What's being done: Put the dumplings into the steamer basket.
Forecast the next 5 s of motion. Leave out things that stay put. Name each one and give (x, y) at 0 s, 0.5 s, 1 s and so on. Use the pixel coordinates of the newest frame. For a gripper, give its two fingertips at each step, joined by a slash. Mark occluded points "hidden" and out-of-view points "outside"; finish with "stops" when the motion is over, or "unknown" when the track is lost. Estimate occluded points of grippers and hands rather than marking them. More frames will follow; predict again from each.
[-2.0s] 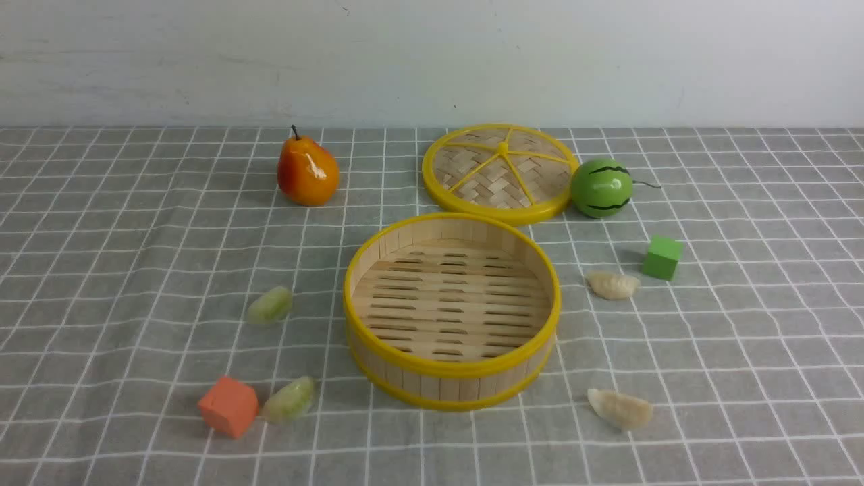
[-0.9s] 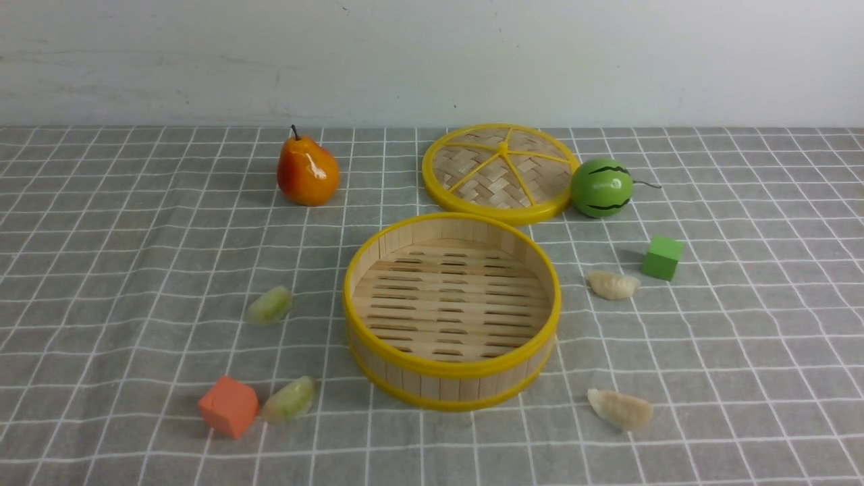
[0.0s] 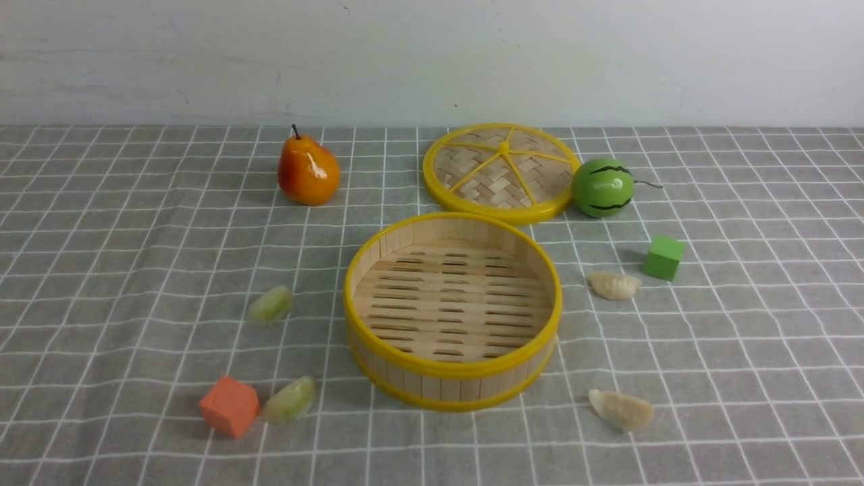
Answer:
green dumpling: (270, 305) (270, 305) (270, 305) (269, 297) (267, 290) (266, 282) (414, 283) stops
orange cube: (229, 406) (229, 406) (229, 406) (229, 406) (229, 406) (229, 406) (229, 406) (229, 406) (229, 406) (217, 405) (181, 401)
robot's left gripper: outside outside (127, 268)/(127, 268) (262, 270)/(263, 271) (251, 281)/(293, 294) (261, 271)/(284, 275) (409, 271)/(432, 270) (403, 275)/(436, 275) (289, 302)/(346, 311) (286, 376)/(322, 392) (337, 312)/(359, 316)
robot's right gripper: outside outside outside (818, 397)/(819, 397) (806, 393)/(809, 393) (805, 389)/(808, 389) (799, 389)/(804, 388) (794, 389)/(801, 388) (793, 396)/(802, 395) stops

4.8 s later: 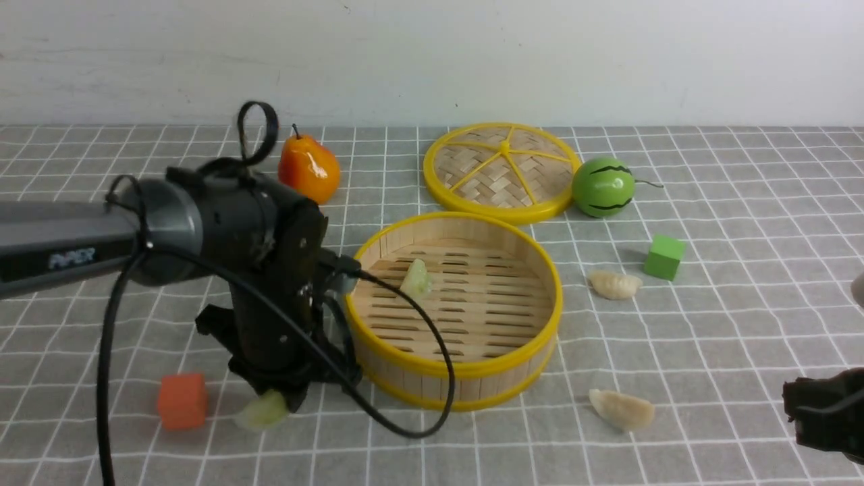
green dumpling: (263, 410) (350, 365) (420, 329) stops
white dumpling: (621, 409) (621, 409) (621, 409) (621, 409) (600, 367) (551, 329) (494, 312) (496, 319) stops
white dumpling: (613, 285) (613, 285) (613, 285) hidden (613, 285) (613, 285) (613, 285) hidden hidden (468, 275) (468, 275)
robot's left gripper: (277, 393)/(296, 402) (418, 295)/(438, 296) (416, 285)/(465, 286) (307, 176)/(318, 178) (16, 353)/(16, 353) outside outside outside outside stops
robot's right gripper: (789, 396)/(799, 395) (788, 391)/(799, 391) (741, 423)/(762, 416) (632, 388)/(667, 375) (603, 417)/(620, 406) (467, 263)/(482, 251) (457, 285)/(490, 257) (596, 270)/(628, 252) (596, 273)/(608, 266) (470, 255)/(482, 247) (464, 188)/(502, 166)

